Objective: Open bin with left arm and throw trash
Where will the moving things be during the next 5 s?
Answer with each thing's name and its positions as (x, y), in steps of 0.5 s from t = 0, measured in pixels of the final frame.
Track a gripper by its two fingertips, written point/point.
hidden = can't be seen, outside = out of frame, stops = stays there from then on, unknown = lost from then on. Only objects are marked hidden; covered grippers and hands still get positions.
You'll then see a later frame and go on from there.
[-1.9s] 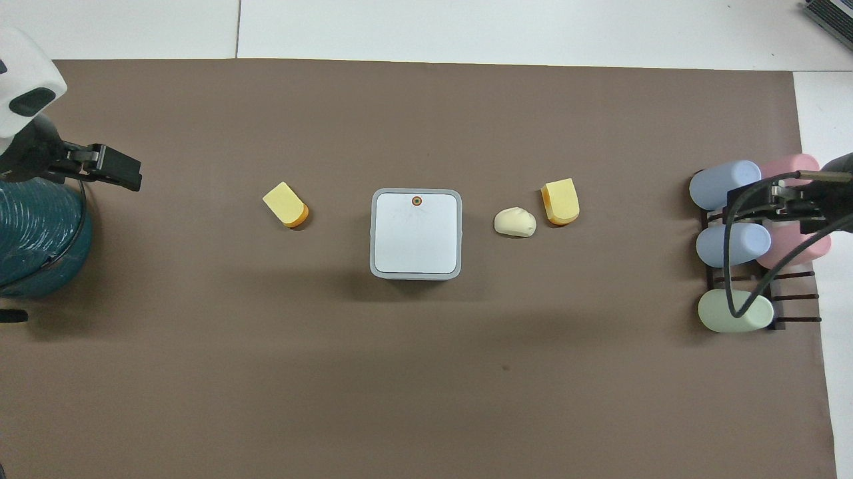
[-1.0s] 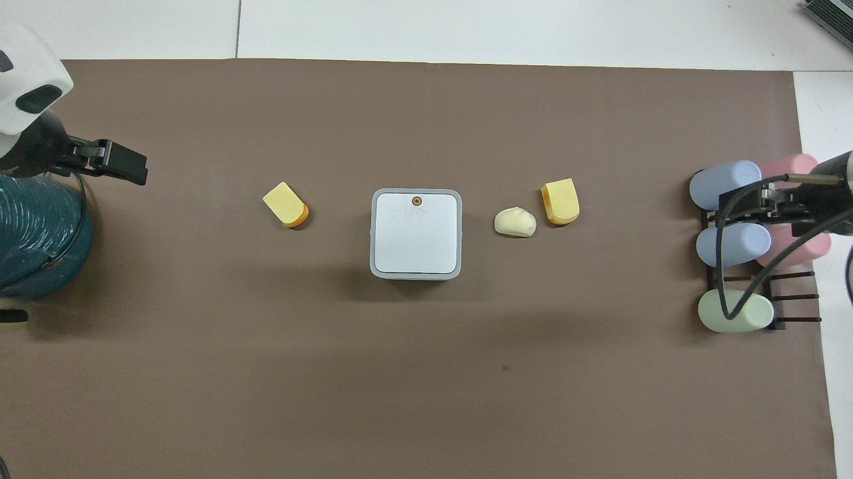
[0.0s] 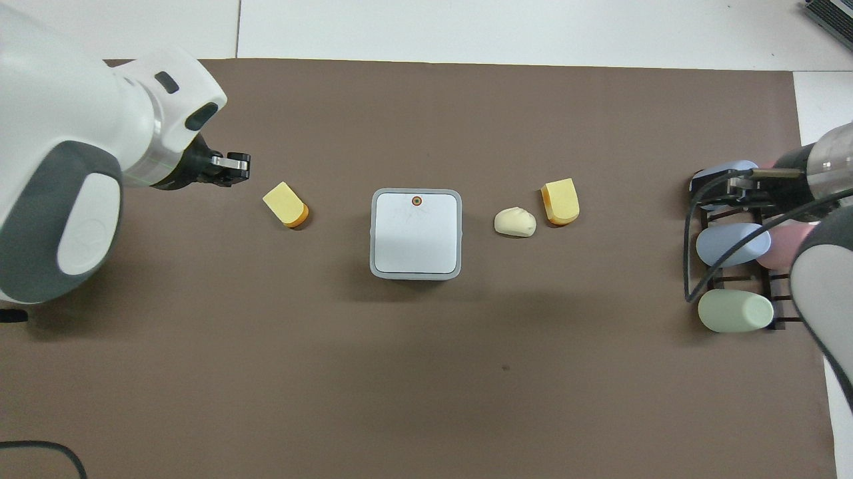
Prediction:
white bin lid: (416, 233) (416, 233) (416, 233) (416, 233) (416, 233) (416, 233) (416, 233) (416, 237) (416, 263) stops
cream oval food piece: (514, 222) (514, 222) (514, 222) (514, 222) (514, 222) (514, 222) (530, 233) (548, 237) (557, 226) (509, 214) (446, 225)
robot's left gripper: (279, 181)/(278, 181) (360, 177)/(359, 178) (384, 171)/(383, 171) (406, 178)/(406, 178) (418, 194)/(418, 194) (418, 201)/(418, 201) (419, 203)/(418, 203) (413, 205)/(412, 205) (345, 171)/(342, 171) (308, 157)/(285, 162) (300, 165)/(250, 173)
robot's right gripper: (703, 204)/(641, 203) (608, 198)/(556, 203) (569, 207)/(523, 214) (553, 213)/(509, 223) (542, 208)/(498, 219) (527, 211)/(501, 219) (533, 224)/(524, 226) (566, 230)/(560, 230) (558, 209)/(551, 209) (502, 192)/(496, 192) (436, 205)/(430, 205)

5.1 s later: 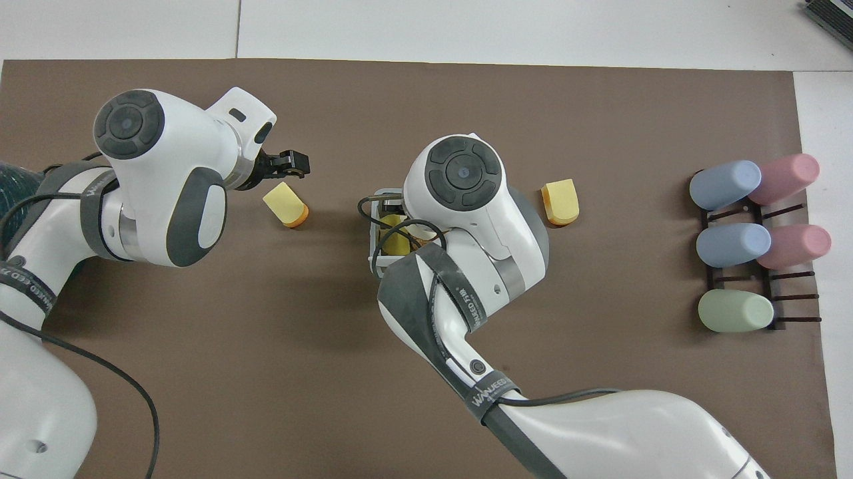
yellow bread wedge: (285, 205) (285, 205) (288, 208) (287, 207) (292, 199) (325, 195) (382, 216) (402, 226) (395, 221) stops
yellow bread wedge: (560, 201) (560, 201) hidden hidden (560, 202) (559, 204) (559, 205) (550, 207) (532, 208) (478, 216) (444, 228)
robot's left gripper: (299, 171)/(250, 179) (299, 186)/(254, 195) (302, 194)/(258, 202) (295, 196)/(275, 200) (288, 194)/(284, 195) (322, 173)/(319, 174) (396, 209)/(392, 210) (425, 209)/(387, 215) (394, 184)/(340, 195) (238, 153)/(176, 155) (152, 153)/(85, 150)
robot's right gripper: (425, 211)/(418, 211) (446, 209)/(406, 206) (508, 176)/(456, 172) (559, 167)/(512, 174) (581, 177)/(538, 188) (579, 190)/(537, 202) (563, 195)/(551, 199) (560, 201)/(557, 202) (538, 194)/(534, 194) (476, 199)/(472, 199) (427, 220)/(419, 220)

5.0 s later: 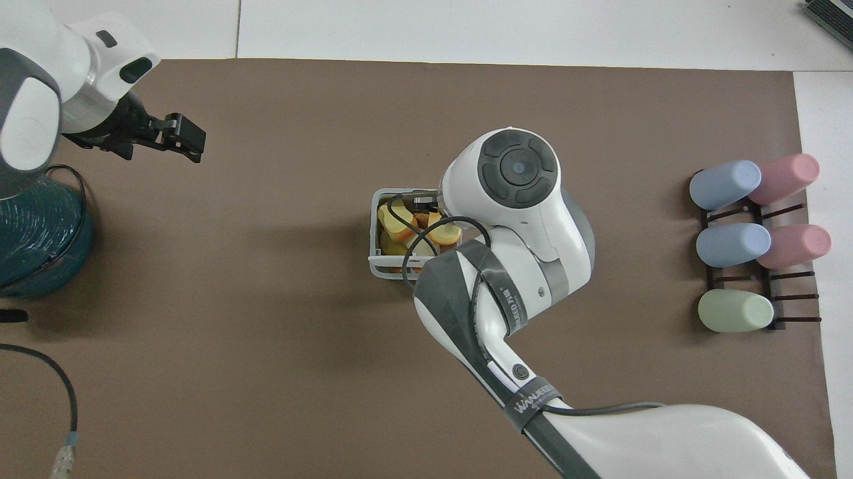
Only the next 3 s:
robot's right gripper: (427, 220)/(419, 220) (458, 207)/(409, 204) (552, 190)/(499, 190) (662, 189)/(603, 178) (757, 186)/(693, 169) (781, 204)/(714, 189) (764, 209)/(696, 197)

